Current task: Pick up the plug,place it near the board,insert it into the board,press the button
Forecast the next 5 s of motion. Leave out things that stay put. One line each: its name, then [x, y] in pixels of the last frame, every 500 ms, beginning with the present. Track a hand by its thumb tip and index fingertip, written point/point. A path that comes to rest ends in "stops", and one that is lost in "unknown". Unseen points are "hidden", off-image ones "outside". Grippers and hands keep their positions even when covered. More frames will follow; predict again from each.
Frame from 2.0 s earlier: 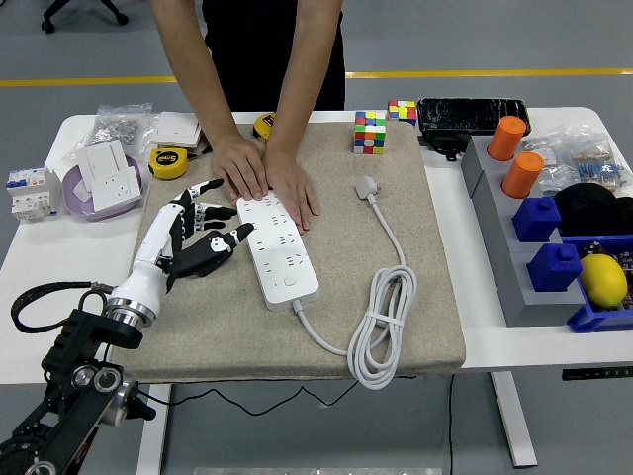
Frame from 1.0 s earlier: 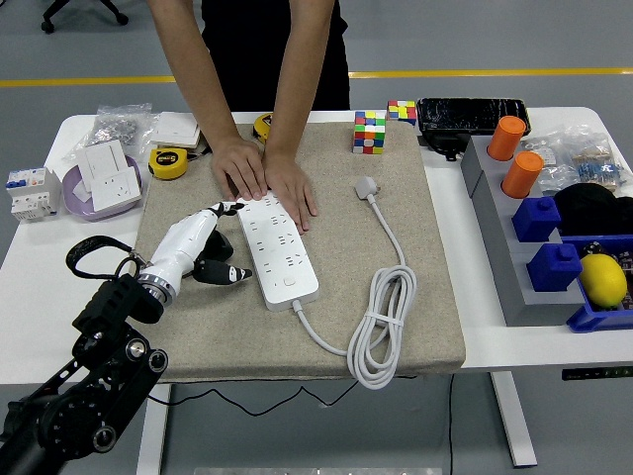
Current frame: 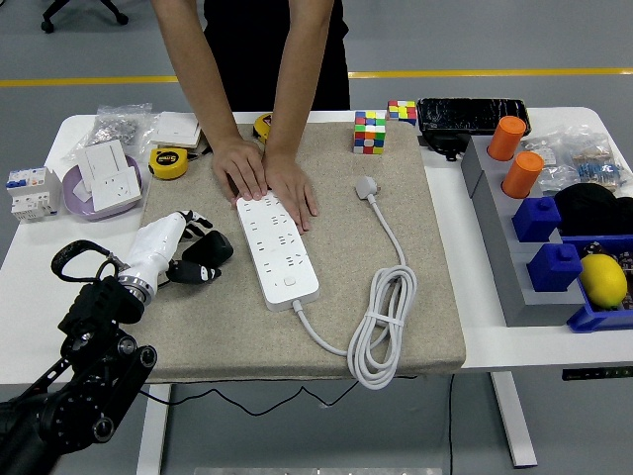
black power adapter plug: [208, 253] [209, 252] [213, 249] [230, 237] [236, 243] [238, 247] stops
black and white robot hand: [220, 272]/[211, 226] [221, 271]/[210, 234] [224, 268]/[213, 232] [240, 257]/[229, 218] [246, 264]/[236, 226] [251, 267]/[239, 230] [251, 267]/[239, 230] [255, 267]/[242, 229] stops

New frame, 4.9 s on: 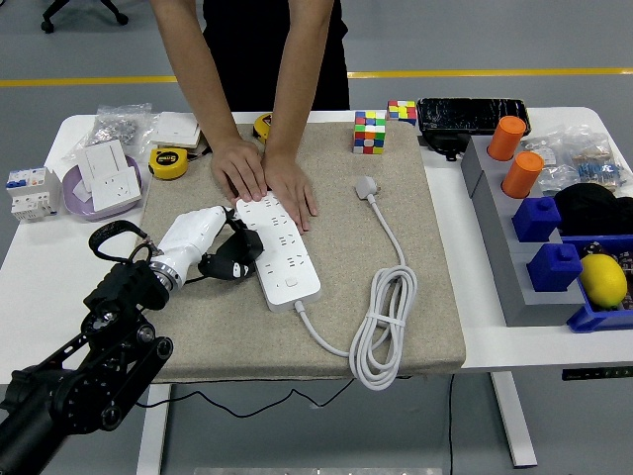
black and white robot hand: [253, 268]/[245, 231] [255, 267]/[248, 229] [257, 265]/[251, 226] [261, 259]/[254, 216] [264, 236]/[251, 200] [261, 226]/[244, 205] [253, 239]/[227, 213] [262, 258]/[237, 232] [282, 258]/[252, 226] [297, 259]/[267, 222] [306, 266]/[276, 226]

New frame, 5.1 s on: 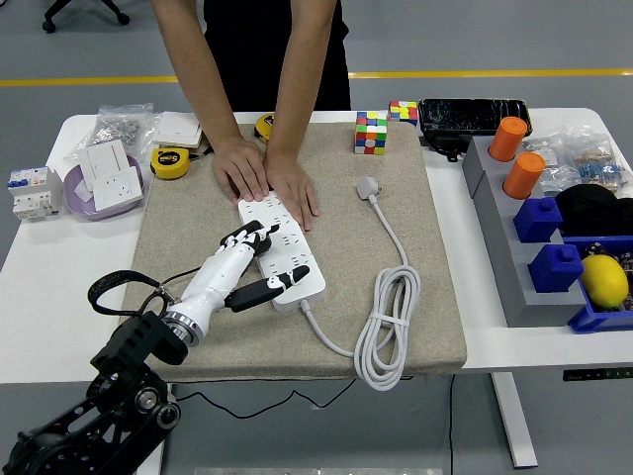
black and white robot hand: [308, 268]/[278, 227] [314, 274]/[284, 229] [307, 258]/[273, 210] [291, 267]/[252, 223] [294, 274]/[253, 232] [302, 277]/[263, 233] [303, 275]/[264, 233] [329, 278]/[299, 230] [310, 307]/[314, 254] [287, 304]/[302, 269] [282, 312]/[296, 279]

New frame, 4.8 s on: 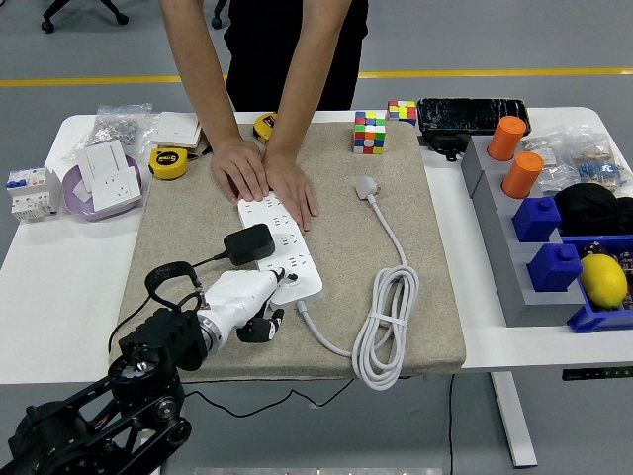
black and white robot hand: [282, 312]/[296, 277] [283, 313]/[297, 282] [281, 312]/[297, 283] [281, 304]/[297, 274] [292, 282]/[290, 235] [298, 257]/[271, 193] [293, 268]/[276, 205] [290, 299]/[295, 253] [279, 302]/[293, 275] [277, 307]/[292, 279] [278, 308]/[293, 282]

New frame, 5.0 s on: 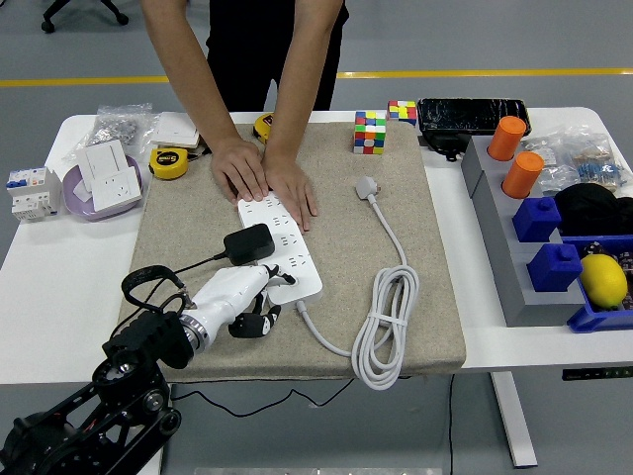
black and white robot hand: [278, 308]/[293, 282] [278, 310]/[294, 282] [263, 212]/[270, 182] [154, 171]/[142, 133] [85, 145]/[122, 140] [79, 142]/[118, 137] [80, 141]/[121, 135] [84, 142]/[124, 136] [95, 144]/[132, 139] [124, 152]/[149, 144] [218, 190]/[198, 167]
human hand on the left: [262, 172]/[266, 194] [262, 172]/[266, 194] [262, 172]/[266, 194] [262, 172]/[267, 194] [263, 223]/[275, 249] [261, 222]/[274, 247] [261, 222]/[274, 247] [260, 221]/[273, 247] [261, 212]/[273, 239] [263, 196]/[273, 222] [262, 172]/[267, 193]
human hand on the right: [271, 194]/[301, 232] [271, 194]/[301, 232] [271, 194]/[301, 232] [271, 194]/[301, 232] [247, 194]/[286, 223] [247, 194]/[287, 223] [247, 194]/[287, 223] [247, 194]/[286, 223] [249, 193]/[292, 227] [257, 193]/[300, 233] [271, 194]/[301, 233]

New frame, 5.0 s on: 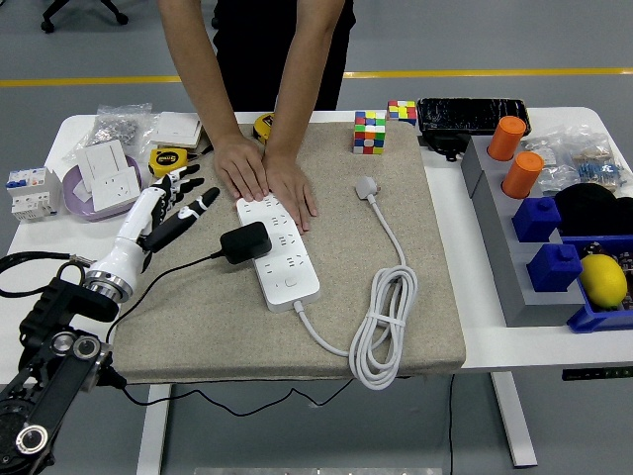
black power adapter plug: [246, 242] [246, 242] [246, 242] [246, 242] [246, 242] [246, 243] [244, 242] [213, 212] [206, 247] [202, 252] [200, 256]
black and white robot hand: [218, 190]/[198, 167] [253, 266]/[243, 204] [256, 271]/[246, 214] [264, 264]/[249, 218] [267, 258]/[250, 222] [265, 256]/[247, 225] [263, 255]/[243, 226] [234, 223]/[209, 195] [226, 256]/[202, 231] [206, 210]/[195, 190] [165, 165]/[176, 149]

